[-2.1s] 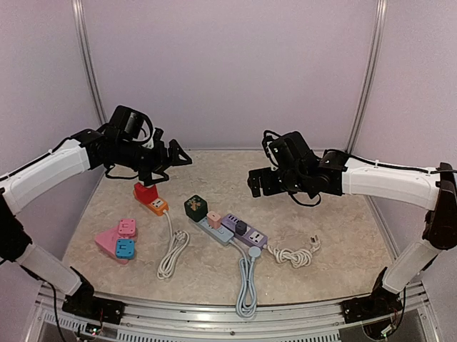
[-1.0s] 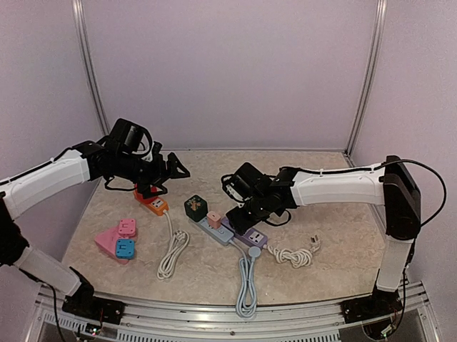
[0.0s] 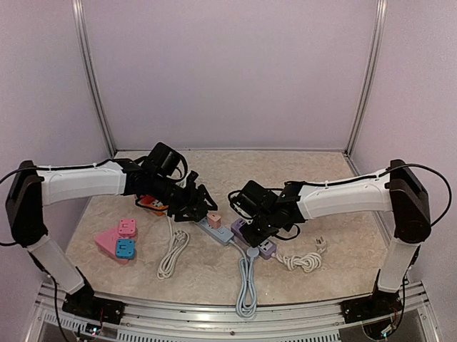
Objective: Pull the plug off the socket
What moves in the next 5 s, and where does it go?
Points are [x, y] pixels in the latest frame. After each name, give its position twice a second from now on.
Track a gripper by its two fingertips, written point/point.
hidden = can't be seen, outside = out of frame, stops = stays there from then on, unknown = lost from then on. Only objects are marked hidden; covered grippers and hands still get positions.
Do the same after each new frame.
robot's left gripper: [200, 218]/[216, 208] [238, 223]/[242, 220] [249, 225]/[251, 224] [260, 228]/[260, 228] [257, 228]/[257, 228] [255, 228]/[255, 228] [255, 228]/[255, 228] [260, 206]/[260, 206] [221, 206]/[221, 206] [199, 198]/[199, 198] [195, 201]/[196, 200]
robot's right gripper: [247, 238]/[253, 233] [255, 245]/[262, 241] [253, 240]/[260, 237] [256, 234]/[263, 232] [257, 234]/[263, 232] [257, 231]/[264, 229] [262, 214]/[270, 212] [286, 197]/[292, 197] [284, 193]/[290, 194] [291, 203]/[302, 205] [295, 205]/[317, 208]

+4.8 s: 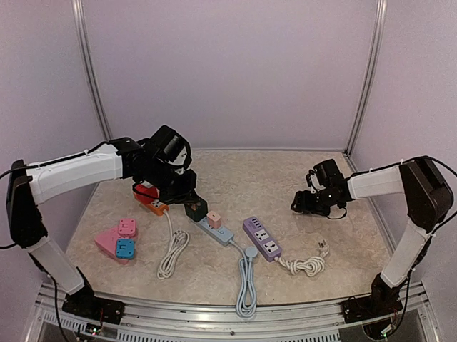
small peach-pink plug: [214, 219] [214, 219] [214, 219] [214, 219] [214, 219] hidden [222, 223] [222, 223] hidden hidden hidden
light blue power strip: [212, 227] [212, 227] [212, 227] [212, 227] [212, 227] [220, 231] stops
dark green cube adapter: [196, 207] [196, 207] [196, 207] [196, 207] [196, 207] [204, 211] stops
robot's left gripper: [197, 200]/[197, 200] [191, 201]/[192, 201] [190, 200]/[190, 200] [174, 198]/[174, 198] [184, 197]/[185, 197] [203, 199]/[203, 199] [191, 193]/[191, 192] [200, 192]/[201, 191] [204, 205]/[204, 205] [207, 205]/[207, 205] [203, 208]/[203, 208]
robot's right gripper: [292, 207]/[311, 210] [300, 206]/[324, 208] [281, 202]/[307, 200] [250, 201]/[276, 196] [211, 213]/[236, 201] [218, 226]/[241, 213] [225, 231]/[243, 219] [218, 225]/[233, 216] [218, 227]/[227, 222] stops

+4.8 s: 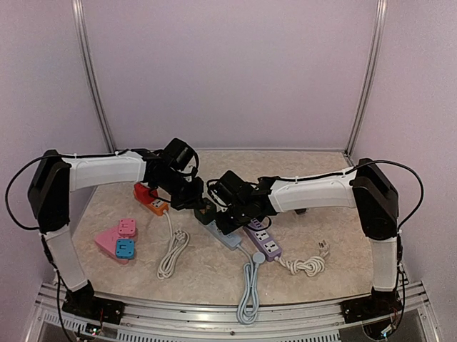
small peach-pink plug: hidden hidden hidden hidden hidden [227, 225] [229, 226] hidden [232, 192] [252, 183] [271, 177]
dark green cube adapter: [205, 211] [205, 211] [205, 211] [206, 212] [206, 212] [208, 212] [212, 212] stops
robot's left gripper: [205, 207]/[205, 207] [202, 209]/[202, 209] [205, 209]/[205, 209] [209, 208]/[209, 208] [210, 206]/[210, 206] [212, 207]/[212, 207] [214, 208]/[214, 208] [219, 210]/[219, 210] [219, 213]/[219, 213] [218, 210]/[218, 210] [209, 193]/[211, 193]
robot's right gripper: [218, 226]/[227, 222] [219, 225]/[225, 222] [220, 225]/[226, 222] [221, 225]/[227, 222] [221, 225]/[227, 222] [224, 224]/[230, 221] [226, 227]/[232, 223] [227, 227]/[233, 224] [228, 226]/[235, 222] [236, 182]/[243, 181] [270, 172]/[276, 173]

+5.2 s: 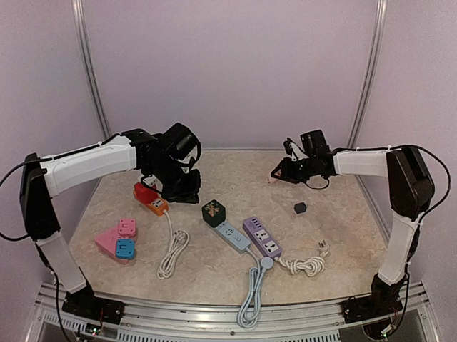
small peach-pink plug: [274, 177] [272, 193] [272, 197] [272, 197] hidden hidden hidden hidden hidden hidden hidden
robot's left gripper: [196, 202]/[198, 201] [188, 203]/[190, 202] [187, 205]/[189, 204] [181, 212]/[183, 212] [182, 208]/[189, 206] [198, 207]/[218, 205] [203, 211]/[223, 212] [202, 216]/[219, 218] [203, 215]/[220, 219] [207, 213]/[222, 219] [208, 212]/[221, 218]
robot's right gripper: [272, 175]/[277, 176] [269, 190]/[277, 193] [274, 192]/[292, 194] [237, 197]/[261, 189] [227, 210]/[244, 202] [239, 226]/[240, 225] [232, 225]/[232, 225] [228, 231]/[228, 231] stops

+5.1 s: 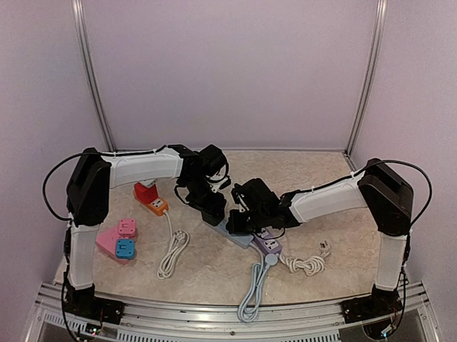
light blue power strip: [228, 231] [223, 229] stops
dark green cube adapter: [213, 212] [207, 210] [205, 208] [204, 209] [205, 208] [210, 197] [200, 183] [215, 184] [217, 190] [215, 192] [214, 192]
robot's left gripper: [207, 212]/[221, 218] [201, 209]/[216, 215] [199, 207]/[213, 213] [198, 209]/[213, 214] [197, 209]/[213, 214] [206, 198]/[222, 203] [194, 187]/[209, 183] [212, 187]/[225, 182] [213, 194]/[226, 189] [208, 197]/[227, 190] [194, 180]/[217, 176]
robot's right gripper: [227, 228]/[227, 228] [222, 225]/[222, 225] [220, 225]/[220, 225] [222, 225]/[222, 225] [221, 225]/[221, 225] [223, 225]/[223, 225] [228, 225]/[228, 225] [254, 206]/[255, 206] [262, 208]/[263, 208] [261, 209]/[263, 209] [260, 212]/[262, 212]

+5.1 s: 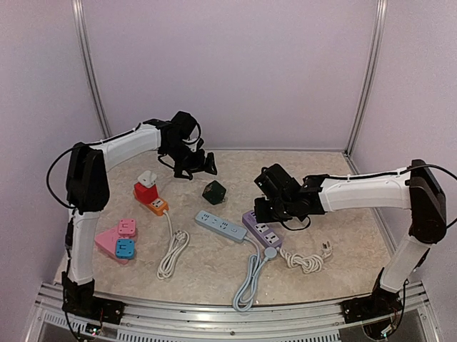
light blue power strip: [221, 227] [221, 227] [221, 227] [221, 227] [221, 227] [221, 227] [221, 227] [221, 227] [231, 228] stops
dark green cube adapter: [214, 192] [214, 192] [213, 192] [220, 191] [225, 190] stops
orange power strip: [151, 202] [151, 202] [151, 202] [151, 202] [151, 202] [151, 202] [153, 202] [162, 206] [184, 215] [204, 222] [204, 222]
red cube adapter: [146, 192] [146, 192] [146, 192] [146, 192] [146, 192] [146, 192] [148, 193] [157, 196] [180, 206] [200, 213] [201, 213]
white square charger: [147, 179] [147, 179] [147, 179] [147, 179] [147, 179] [147, 179] [149, 179] [157, 182] [182, 191] [204, 199] [204, 199]
robot's left gripper: [193, 178]/[216, 174] [204, 188]/[218, 187] [201, 188]/[209, 187] [220, 183]/[229, 181] [182, 170]/[206, 163] [115, 167]/[135, 151] [127, 181]/[131, 177] [143, 190]/[146, 187] [168, 199]/[171, 197] [197, 198]/[201, 195] [170, 184]/[178, 178]
robot's right gripper: [260, 213]/[262, 213] [257, 214]/[259, 214] [257, 214]/[259, 214] [257, 216]/[258, 216] [254, 216]/[258, 215] [242, 213]/[255, 211] [241, 215]/[254, 213] [245, 219]/[258, 216] [245, 219]/[259, 216] [222, 195]/[241, 190] [205, 202]/[222, 199]

